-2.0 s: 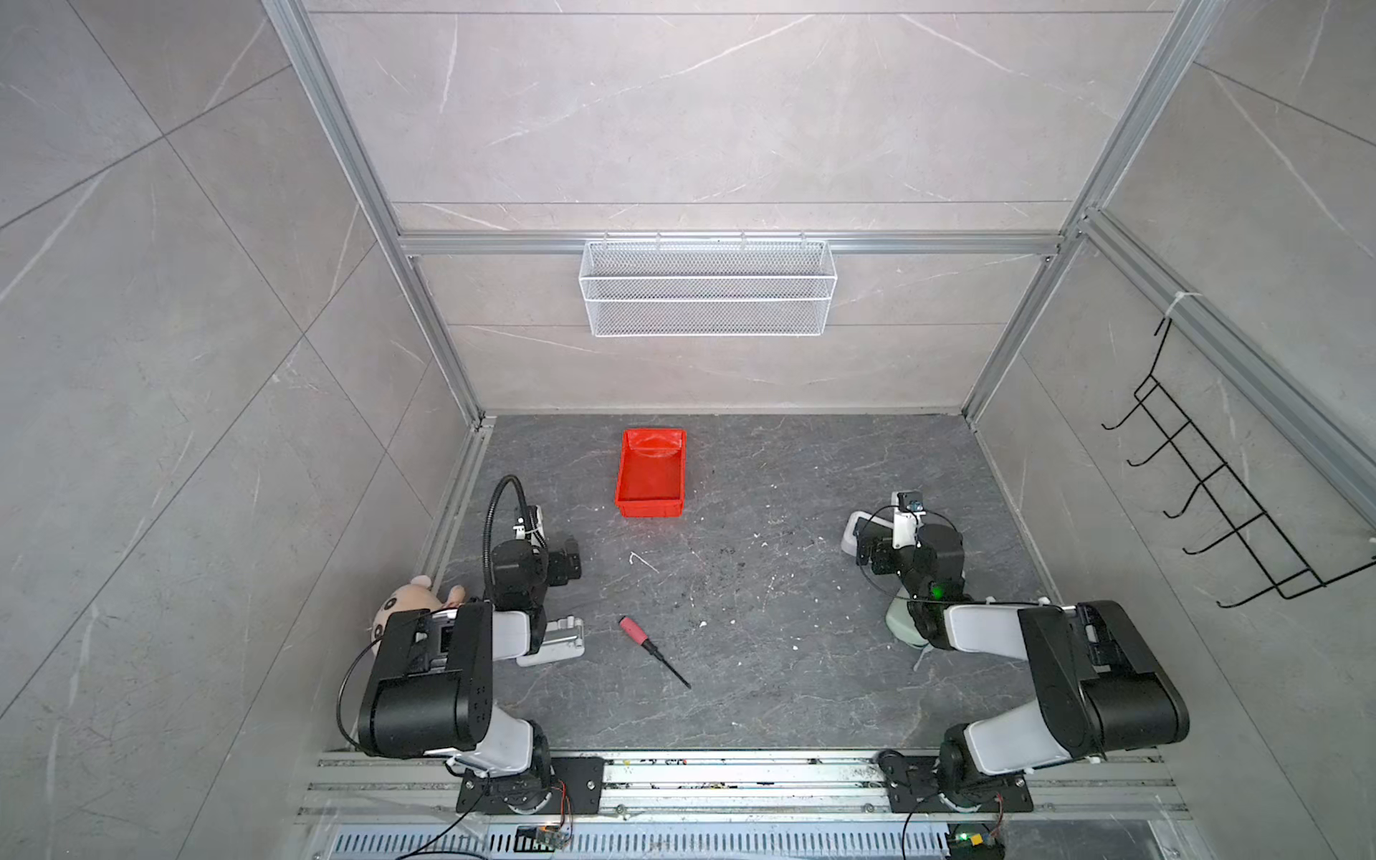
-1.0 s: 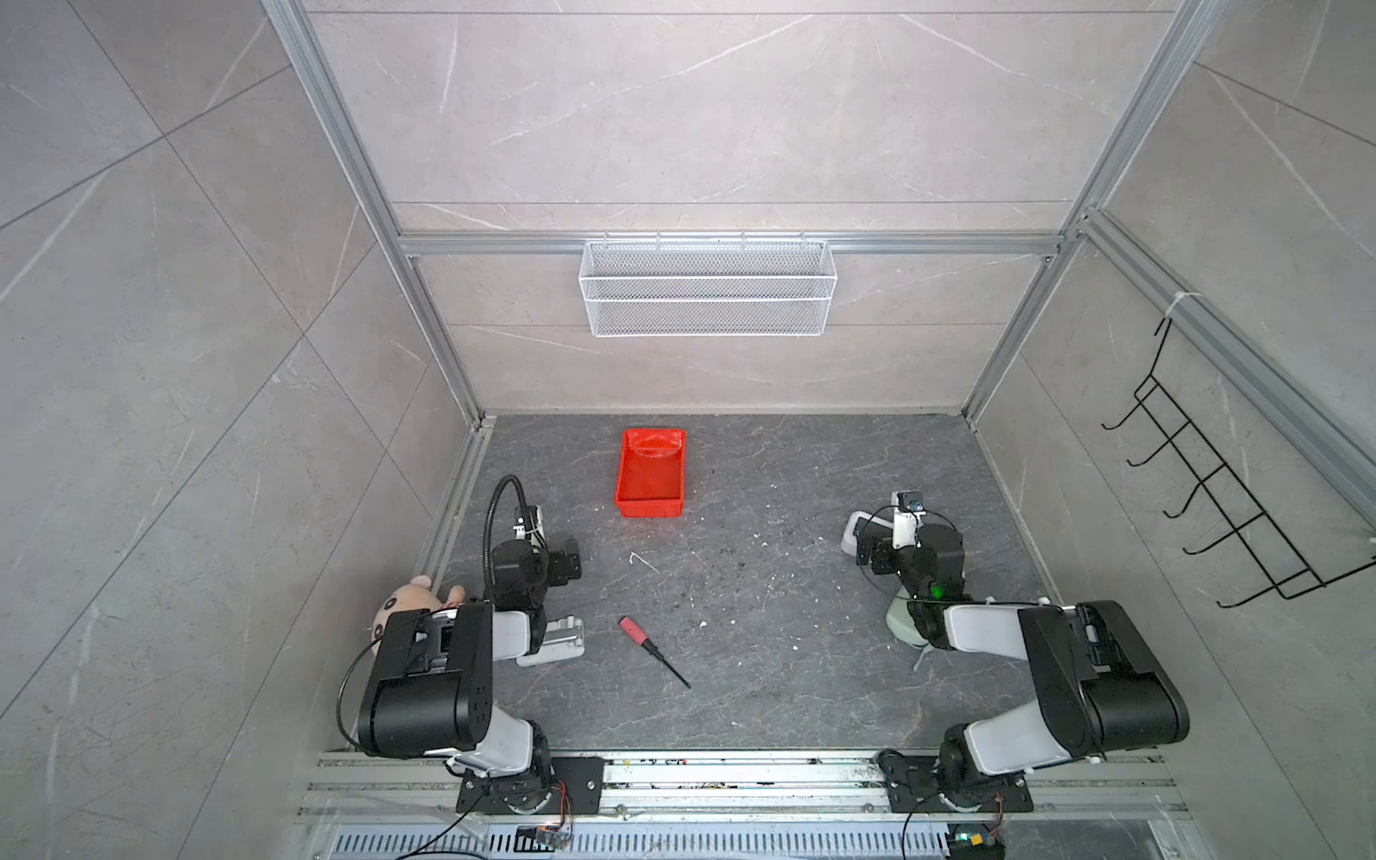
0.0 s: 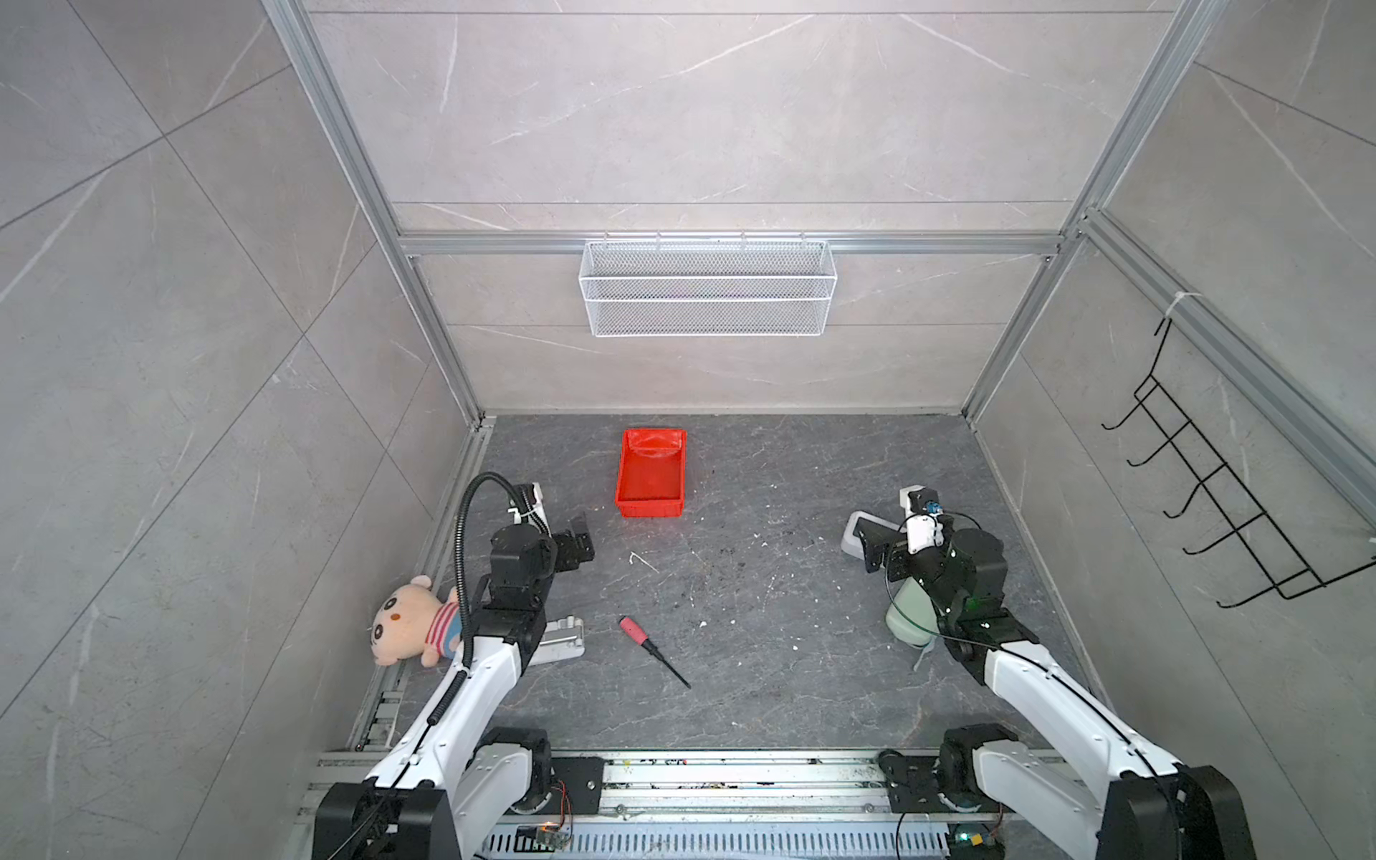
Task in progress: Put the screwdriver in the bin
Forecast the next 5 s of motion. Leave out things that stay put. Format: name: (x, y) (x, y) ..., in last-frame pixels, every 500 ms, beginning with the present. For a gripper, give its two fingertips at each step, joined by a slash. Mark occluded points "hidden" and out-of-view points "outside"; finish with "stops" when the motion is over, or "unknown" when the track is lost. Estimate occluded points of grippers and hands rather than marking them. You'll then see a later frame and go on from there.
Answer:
red-handled screwdriver: (651, 649) (651, 649) (651, 649) (651, 649) (651, 649) (652, 649) (653, 646) (646, 633) (640, 600) (634, 538) (633, 480)
left gripper: (585, 518)/(516, 518) (634, 529)/(576, 510) (654, 555)/(602, 567) (655, 576)/(607, 623) (649, 594)/(609, 638) (651, 608)/(618, 636) (638, 625)/(627, 636) (632, 614)/(621, 624) (630, 583)/(619, 591) (635, 517)/(622, 521) (641, 463)/(626, 463)
right gripper: (856, 525)/(920, 520) (800, 572)/(847, 537) (770, 615)/(804, 555) (755, 627)/(781, 561) (748, 630)/(769, 566) (746, 637)/(765, 570) (744, 645)/(761, 576) (742, 641)/(760, 573) (735, 633)/(752, 564) (724, 606)/(751, 545) (717, 574)/(758, 523)

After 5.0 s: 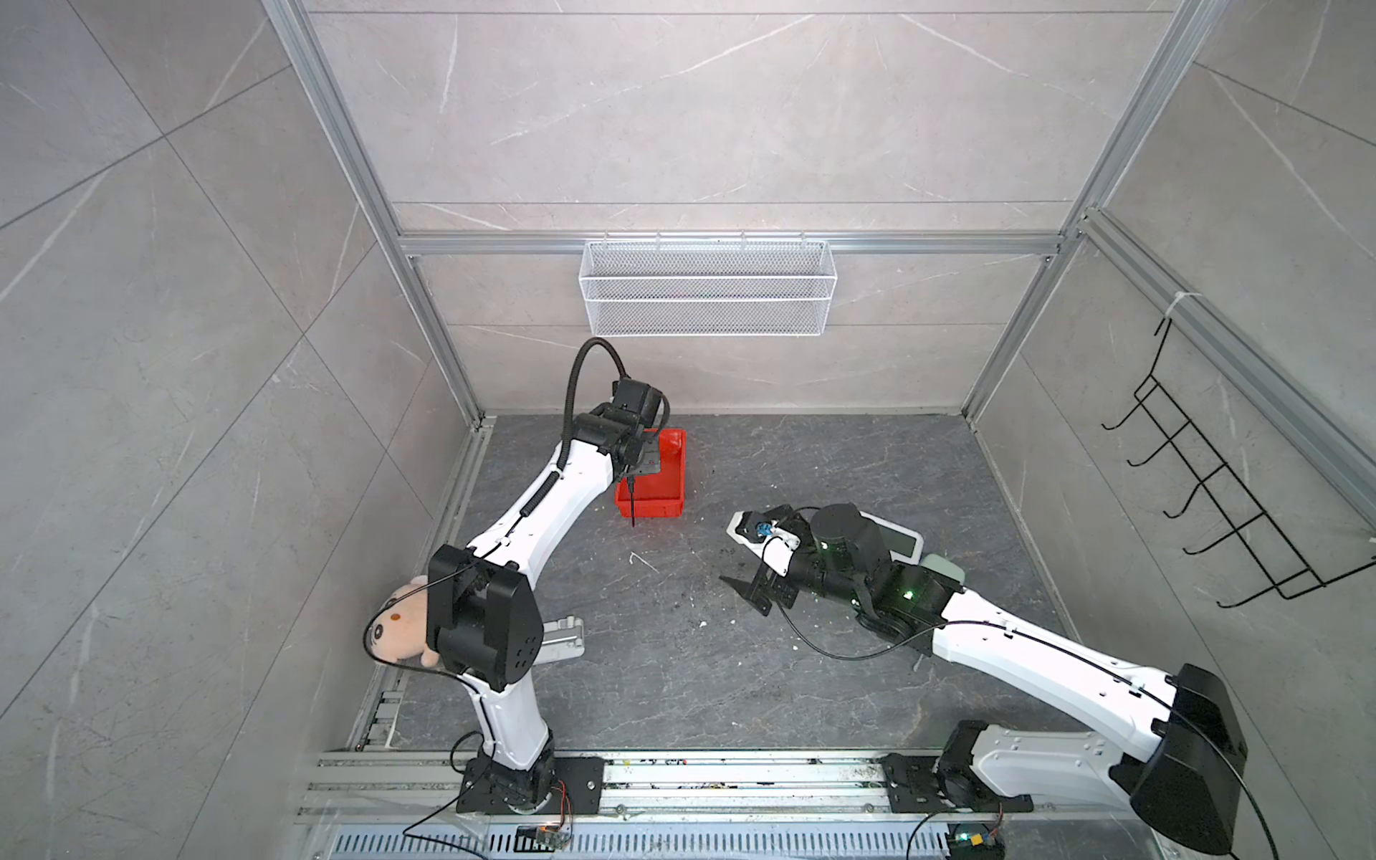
red-handled screwdriver: (632, 482) (645, 456) (639, 460) (641, 470) stops
left gripper: (641, 464)/(626, 464) (654, 441)/(639, 441) (648, 447)/(633, 447) (649, 457)/(634, 457) (650, 461)/(634, 461) (654, 464)/(632, 464) (666, 441)/(623, 441) (662, 454)/(601, 450) (634, 501)/(563, 497) (594, 531)/(527, 530) (578, 544)/(515, 544)
right gripper: (718, 576)/(759, 525) (694, 537)/(744, 494) (690, 529)/(742, 486) (694, 533)/(744, 488) (695, 532)/(745, 488) (697, 529)/(748, 486) (702, 531)/(754, 488) (713, 536)/(767, 493) (756, 537)/(813, 503) (824, 542)/(882, 525) (863, 544)/(923, 538)

